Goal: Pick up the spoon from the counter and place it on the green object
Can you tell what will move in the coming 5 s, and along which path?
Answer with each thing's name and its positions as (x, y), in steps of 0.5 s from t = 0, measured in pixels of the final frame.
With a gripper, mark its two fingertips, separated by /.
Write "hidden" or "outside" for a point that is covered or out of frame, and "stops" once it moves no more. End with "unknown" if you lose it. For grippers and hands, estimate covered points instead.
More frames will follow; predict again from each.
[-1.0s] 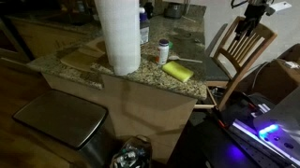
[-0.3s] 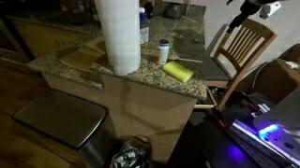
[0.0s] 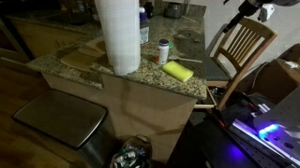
gripper: (230, 25)/(225, 32) (223, 26)/(221, 33) (216, 31)/(214, 38) (210, 12)/(207, 20) (204, 25)/(203, 30) (199, 31)/(199, 35) (197, 38)/(195, 42) (197, 39)/(194, 44) (195, 39)/(193, 43) (194, 39)/(193, 41) (194, 39)/(193, 41)

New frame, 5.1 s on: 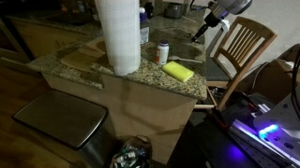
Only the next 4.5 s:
metal spoon: (190, 39) (195, 32) (184, 32) (179, 35) (175, 37) (170, 40) (168, 42) stops
gripper: (195, 39)/(194, 41) (201, 33)/(201, 34) (191, 32)/(192, 33) (187, 32)/(188, 33) (177, 37)/(177, 39) (177, 39)/(176, 41) (174, 41)/(174, 44) (173, 40)/(173, 42) (175, 41)/(175, 45) (176, 37)/(176, 44)

